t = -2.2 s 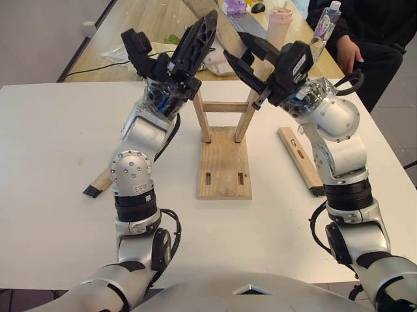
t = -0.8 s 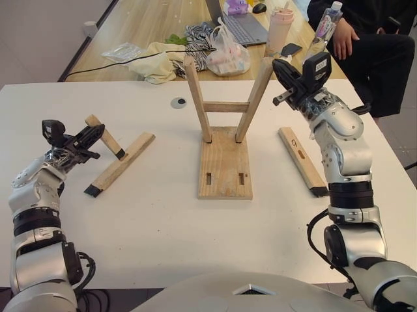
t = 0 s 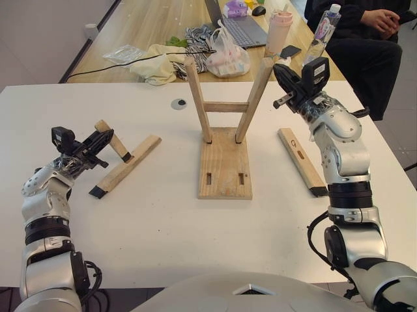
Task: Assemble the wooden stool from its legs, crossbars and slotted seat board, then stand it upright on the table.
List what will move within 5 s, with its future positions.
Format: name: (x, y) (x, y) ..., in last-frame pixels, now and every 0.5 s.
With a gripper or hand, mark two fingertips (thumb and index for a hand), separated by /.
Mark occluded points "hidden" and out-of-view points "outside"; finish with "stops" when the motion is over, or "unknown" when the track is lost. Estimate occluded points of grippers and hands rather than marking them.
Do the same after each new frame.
short wooden crossbar with black tip: (113, 141) (116, 140) (116, 140) (118, 143) (123, 147) (120, 150) (115, 153) (116, 150) (118, 127) (135, 46) (155, 45)
slotted wooden leg with black tip: (126, 166) (128, 166) (128, 166) (128, 167) (130, 168) (129, 169) (128, 169) (128, 168) (134, 143) (177, 54) (207, 49)
left gripper: (104, 131)/(113, 130) (107, 129)/(116, 129) (108, 129)/(117, 128) (109, 133)/(119, 132) (115, 140)/(126, 140) (119, 153)/(130, 154) (119, 166)/(133, 170) (109, 180)/(126, 187) (118, 156)/(133, 161) (159, 88)/(178, 93) (181, 89)/(198, 97)
right gripper: (276, 63)/(273, 66) (276, 68)/(273, 70) (276, 68)/(273, 70) (275, 69)/(272, 71) (272, 73)/(269, 76) (273, 77)/(270, 80) (274, 82)/(270, 85) (273, 87)/(269, 89) (273, 76)/(270, 80) (282, 25)/(280, 34) (282, 30)/(283, 31)
human hand on the left: (398, 18)/(397, 29) (394, 12)/(396, 10) (399, 10)/(403, 4) (397, 11)/(402, 6) (392, 18)/(392, 23) (389, 16)/(390, 23) (391, 13)/(391, 22) (391, 14)/(392, 22) (387, 12)/(391, 22) (390, 6)/(393, 15) (379, 13)/(379, 23)
human hand on the right: (392, 19)/(397, 28) (391, 15)/(399, 14) (390, 13)/(397, 19) (389, 13)/(397, 20) (387, 21)/(394, 27) (387, 18)/(394, 25) (391, 15)/(397, 22) (390, 18)/(397, 24) (387, 22)/(394, 23) (389, 16)/(396, 17) (387, 14)/(396, 15)

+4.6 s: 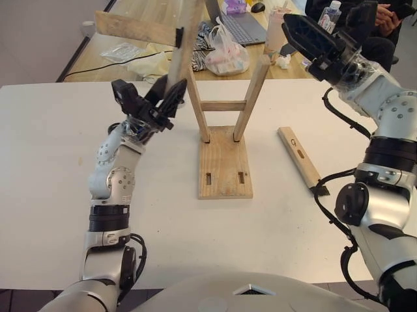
short wooden crossbar with black tip: (139, 30) (159, 48) (178, 67) (197, 78) (208, 57) (240, 115) (238, 123) (236, 131) (236, 133) (232, 146) (229, 157)
slotted wooden leg with black tip: (186, 36) (212, 52) (238, 69) (259, 83) (258, 83) (280, 120) (276, 127) (273, 134) (273, 136) (272, 142) (270, 149)
left gripper: (167, 75)/(186, 79) (185, 92)/(201, 101) (202, 110)/(216, 123) (215, 123)/(226, 140) (211, 118)/(221, 135) (190, 125)/(196, 138) (194, 127)/(199, 141) (197, 129)/(203, 143) (196, 130)/(202, 142) (197, 136)/(204, 148) (187, 128)/(195, 137)
right gripper: (284, 15)/(282, 25) (282, 33)/(283, 33) (279, 52)/(283, 41) (277, 63)/(285, 46) (278, 45)/(290, 40) (290, 90)/(293, 94) (285, 98)/(287, 106) (281, 107)/(281, 118) (281, 108)/(281, 119) (274, 118)/(275, 135) (268, 138)/(269, 159)
human hand on the left: (390, 5)/(393, 14) (376, 15)/(375, 25) (361, 25)/(357, 36) (350, 33)/(343, 44) (353, 34)/(345, 45) (359, 40)/(345, 45) stops

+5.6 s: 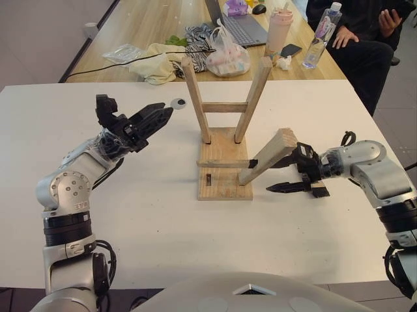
wooden leg marked 9: (302, 162) (302, 162) (302, 162) (331, 58) (236, 45) (219, 59) (155, 41) (132, 64) (161, 124) (177, 149) (184, 152)
black smartphone: (401, 10) (399, 11) (362, 36) (347, 16) (309, 3) hidden hidden hidden hidden hidden hidden
left gripper: (166, 103)/(173, 109) (141, 122)/(155, 122) (142, 109)/(159, 108) (156, 77)/(168, 74) (188, 0)/(211, 0) (189, 8)/(211, 0) (99, 5)/(93, 0) (76, 36)/(62, 39) (144, 96)/(143, 105) (178, 126)/(181, 139) (190, 136)/(191, 152)
right gripper: (266, 166)/(266, 189) (320, 129)/(298, 142) (315, 164)/(298, 175) (343, 87)/(324, 90) (268, 67)/(259, 96) (266, 89)/(261, 118) (267, 95)/(268, 124) (267, 109)/(270, 134) (264, 127)/(266, 148) (261, 135)/(262, 154) (258, 136)/(259, 156)
human hand on the left: (358, 41)/(344, 47) (356, 38)/(343, 44) (255, 12)/(248, 7) (259, 12)/(250, 6) (260, 12)/(252, 6) (259, 12)/(252, 9) (261, 11)/(253, 8) (261, 12)/(253, 9) (260, 15)/(253, 12) (259, 16)/(252, 14) (257, 17)/(250, 15)
human hand on the right: (385, 10)/(394, 10) (382, 12)/(392, 13) (355, 36)/(370, 35) (341, 19)/(358, 15) (302, 3)/(315, 0) outside outside outside outside outside outside

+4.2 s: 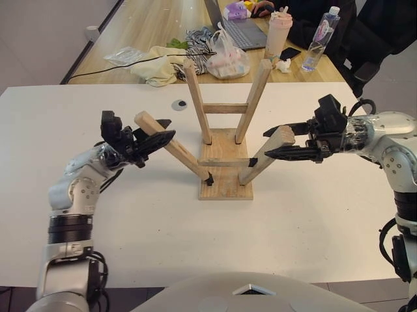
short wooden crossbar with black tip: (227, 162) (226, 162) (224, 162) (227, 157) (224, 146) (218, 139) (211, 133) (205, 127) (195, 128) (185, 129) (180, 129)
slotted wooden leg with black tip: (267, 154) (265, 156) (262, 157) (263, 153) (258, 148) (244, 147) (228, 148) (213, 148) (197, 149) (181, 149) (171, 148)
wooden leg marked 9: (173, 148) (180, 150) (187, 153) (192, 147) (195, 127) (195, 118) (194, 111) (194, 105) (188, 105) (181, 105) (178, 104)
slotted wooden seat board: (225, 164) (224, 165) (223, 166) (226, 161) (231, 153) (232, 152) (232, 154) (232, 155) (226, 156) (220, 158) (216, 160)
plain wooden leg: (197, 100) (197, 102) (197, 103) (205, 98) (226, 85) (240, 85) (251, 88) (263, 91) (258, 95) (252, 99) (250, 102)
plain wooden leg: (253, 99) (252, 101) (252, 103) (258, 100) (279, 97) (288, 104) (293, 113) (298, 122) (285, 130) (271, 138) (263, 143)
short plain wooden crossbar: (225, 107) (224, 108) (224, 110) (230, 105) (250, 98) (260, 102) (266, 109) (272, 115) (264, 119) (255, 123) (251, 126)
left gripper: (171, 120)/(176, 131) (183, 130)/(185, 144) (195, 140)/(194, 157) (202, 137)/(201, 154) (189, 154)/(196, 171) (177, 151)/(187, 163) (167, 141)/(177, 146) (158, 131)/(167, 130) (164, 142)/(173, 148) (171, 153)/(181, 166) (176, 159)/(185, 175)
right gripper: (263, 135)/(265, 153) (260, 136)/(261, 155) (257, 137)/(257, 156) (258, 132)/(257, 151) (245, 137)/(242, 157) (238, 139)/(235, 155) (233, 141)/(231, 150) (229, 142)/(227, 145) (236, 152)/(232, 159) (245, 162)/(241, 173) (254, 163)/(249, 174)

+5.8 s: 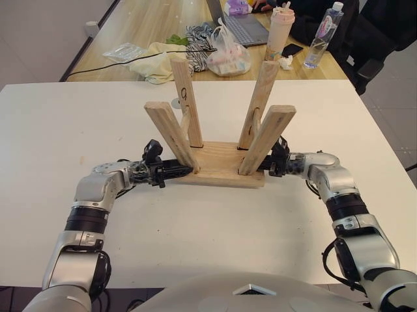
slotted wooden leg with black tip: (171, 136) (169, 135) (173, 105) (189, 105) (192, 105) (190, 104) (186, 98) (181, 92) (170, 112) (180, 123) (180, 123)
wooden leg marked 9: (187, 103) (183, 103) (186, 127) (196, 135) (198, 136) (197, 136) (194, 133) hidden hidden (178, 94) (179, 94)
slotted wooden seat board: (220, 164) (217, 162) (216, 166) (219, 164) (217, 163) (216, 161) (219, 152) (219, 126) (213, 69) stops
plain wooden leg: (258, 105) (253, 103) (240, 126) (247, 141) (247, 143) (246, 141) (244, 133) hidden hidden (240, 93) (240, 93)
plain wooden leg: (267, 139) (266, 135) (253, 103) (256, 109) (255, 111) (254, 109) (252, 97) (249, 95) (239, 126) (247, 121) (248, 121)
short plain wooden crossbar: (257, 126) (253, 122) (245, 122) hidden hidden hidden hidden hidden hidden hidden hidden
left gripper: (186, 161)/(194, 170) (185, 161)/(192, 169) (179, 150)/(185, 148) (180, 138)/(185, 133) (167, 144)/(172, 148) (159, 151)/(164, 164) (176, 142)/(183, 154) (170, 113)/(176, 117) (159, 51)/(164, 40) (165, 71)/(170, 59) (124, 81)/(137, 75)
right gripper: (255, 159)/(253, 166) (257, 160)/(251, 170) (251, 146)/(246, 145) (251, 144)/(249, 140) (259, 153)/(255, 160) (266, 160)/(259, 176) (260, 153)/(253, 162) (265, 136)/(261, 142) (267, 103)/(265, 95) (260, 80)/(253, 65) (331, 61)/(318, 76)

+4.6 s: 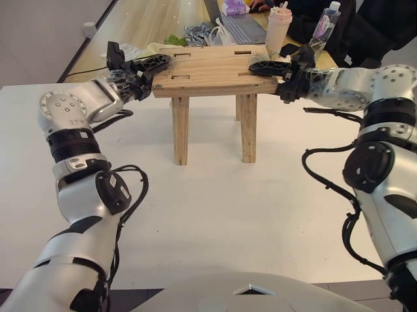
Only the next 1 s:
left gripper: (166, 72)/(171, 58) (113, 83)/(128, 79) (127, 117)/(140, 113)
right gripper: (257, 84)/(249, 68) (349, 55)/(335, 79) (319, 109)/(309, 112)

